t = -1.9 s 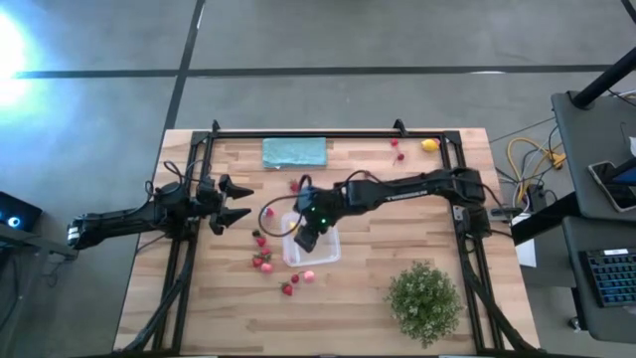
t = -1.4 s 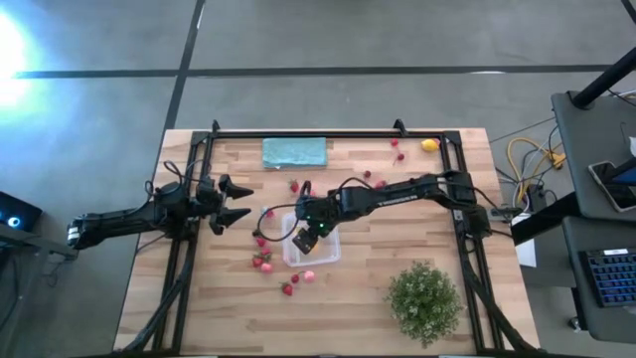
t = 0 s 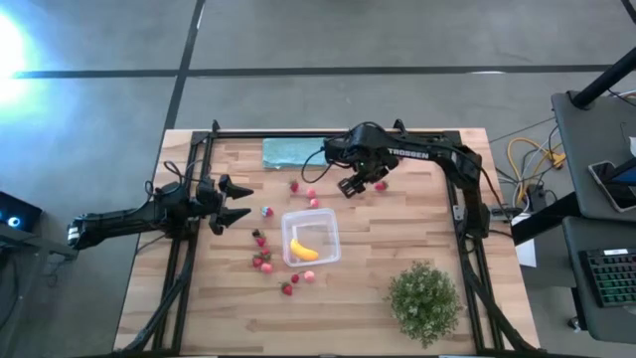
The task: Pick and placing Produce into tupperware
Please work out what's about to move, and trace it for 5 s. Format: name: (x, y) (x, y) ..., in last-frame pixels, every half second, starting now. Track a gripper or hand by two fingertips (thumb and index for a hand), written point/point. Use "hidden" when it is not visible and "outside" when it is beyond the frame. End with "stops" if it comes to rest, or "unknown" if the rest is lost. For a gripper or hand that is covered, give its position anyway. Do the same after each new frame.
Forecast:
robot's right gripper: (364, 191)/(375, 183) (305, 191)/(314, 186) (323, 122)/(331, 114) (357, 172)/(362, 160) (377, 156)/(385, 151) (407, 118)/(418, 117) (423, 133)/(435, 132) (401, 135)/(413, 134) (412, 131)/(424, 126) (387, 154)/(399, 154) (350, 117)/(360, 121)

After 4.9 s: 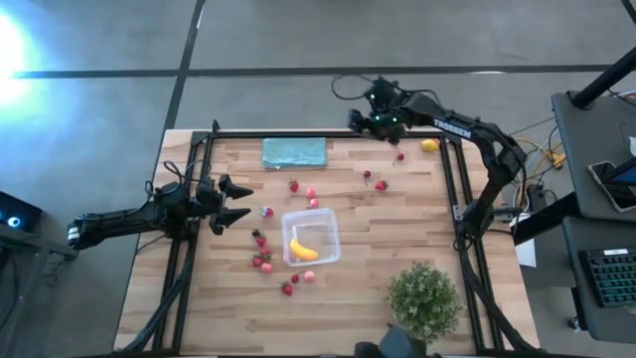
robot's right gripper: (352, 131)/(362, 134) (399, 78)/(412, 79) (418, 124)/(432, 122) (424, 137)/(437, 137) (422, 140)/(435, 141) (409, 151)/(421, 157) (423, 146)/(431, 155) (434, 152)/(434, 164) (434, 151)/(431, 162) (433, 145)/(431, 156) (434, 141)/(434, 152)

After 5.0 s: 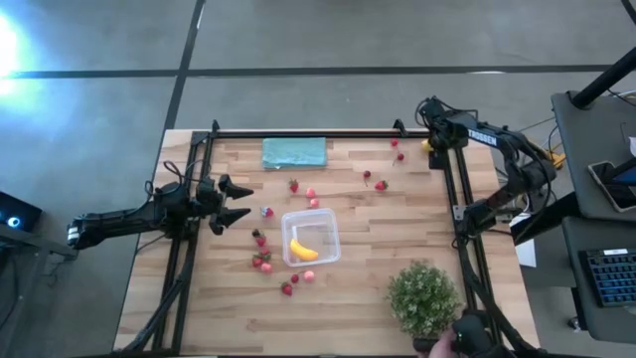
yellow toy lemon: (429, 145) (433, 149) (437, 152) (432, 151) (435, 153) (437, 153) (437, 154) (437, 157) (437, 159) (436, 159) (430, 164)
human hand: (434, 347)/(451, 329) (440, 351)/(457, 336) (446, 355)/(462, 342) (436, 350)/(456, 335) (432, 351)/(453, 338) (440, 354)/(456, 344) (439, 354)/(458, 344) (437, 353)/(459, 343) outside (443, 356)/(456, 348) outside
robot's right gripper: (434, 141)/(434, 152) (421, 146)/(421, 156) (438, 152)/(439, 163) (436, 149)/(436, 160) (434, 152)/(435, 163) (432, 155)/(435, 166) (434, 156)/(435, 167) (437, 152)/(439, 163) (443, 155)/(446, 165) (439, 152)/(444, 162) (433, 157)/(439, 166)

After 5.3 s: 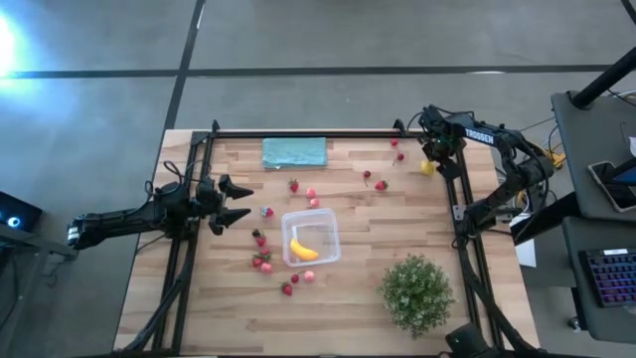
yellow toy lemon: (427, 167) (420, 170) (411, 167) (405, 163) (401, 161) stops
robot's right gripper: (431, 162)/(438, 171) (424, 162)/(431, 171) (413, 153)/(422, 161) (404, 159)/(414, 166) (402, 155)/(411, 163) (402, 155)/(410, 163) (401, 152)/(413, 163) (398, 151)/(410, 165) (397, 154)/(409, 168) stops

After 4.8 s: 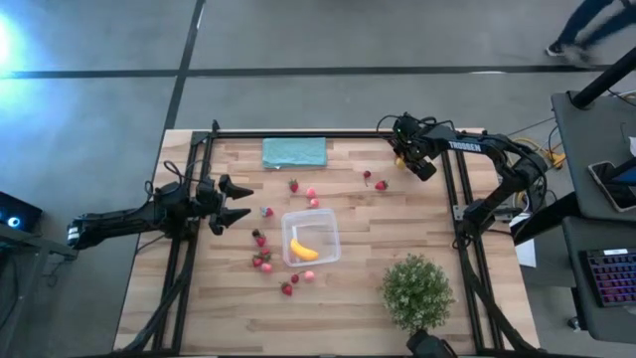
yellow toy lemon: (401, 161) (391, 163) (380, 166) (374, 167) hidden hidden hidden hidden hidden hidden (319, 224)
robot's right gripper: (399, 157)/(406, 165) (396, 152)/(403, 161) (382, 159)/(391, 166) (358, 166)/(369, 170) (343, 192)/(353, 190) (319, 234)/(324, 223) (318, 246)/(319, 233) (318, 236)/(320, 219) (311, 199)/(321, 181) (310, 180)/(322, 164) (320, 166)/(332, 155)

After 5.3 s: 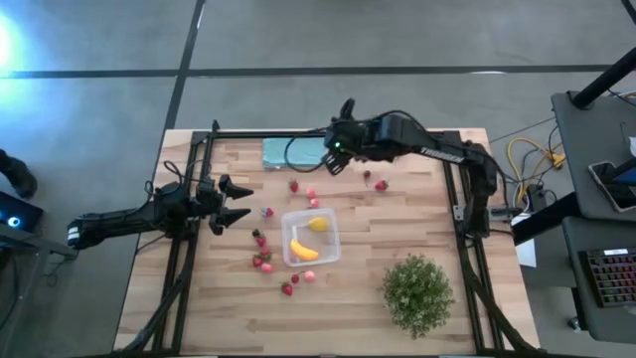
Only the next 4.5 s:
robot's right gripper: (339, 149)/(353, 140) (366, 145)/(379, 136) (376, 137)/(391, 134) (390, 143)/(404, 140) (440, 137)/(455, 142) (434, 147)/(444, 156) (439, 145)/(443, 157) (429, 119)/(439, 129) (415, 105)/(429, 103) (390, 112)/(404, 107)

